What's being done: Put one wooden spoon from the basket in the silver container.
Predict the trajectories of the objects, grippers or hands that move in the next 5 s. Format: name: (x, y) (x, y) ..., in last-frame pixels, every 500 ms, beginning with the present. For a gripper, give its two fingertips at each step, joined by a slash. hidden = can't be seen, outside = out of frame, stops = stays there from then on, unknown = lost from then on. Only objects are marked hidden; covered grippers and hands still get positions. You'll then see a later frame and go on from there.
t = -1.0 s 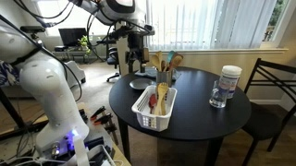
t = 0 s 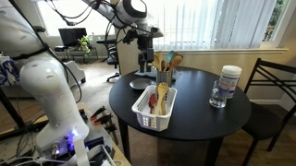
gripper: (149, 72)/(143, 73) (155, 78)/(152, 79) (159, 81)/(157, 82) (161, 80)/(162, 80) (163, 81)/(164, 81) (164, 83)/(166, 83) (164, 83)/(166, 83) (161, 80)/(163, 82) (161, 81)/(162, 82) (161, 82)/(161, 83) (162, 78)/(162, 79)

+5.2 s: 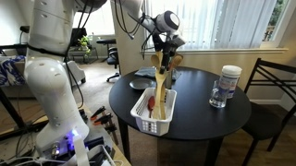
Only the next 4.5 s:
pronged wooden spoon: (159, 92) (162, 84) (164, 64) (167, 47) (169, 46) (165, 49) (161, 53) (160, 59) (160, 64) (161, 68)
gripper: (162, 74)/(162, 74) (165, 64)/(165, 65) (163, 45)/(163, 45) (163, 24)/(164, 24) (166, 31)/(167, 31) (161, 34)/(161, 33) (157, 35)/(157, 34) (158, 44)/(158, 42) (157, 49)/(160, 44) (157, 50)/(161, 43)

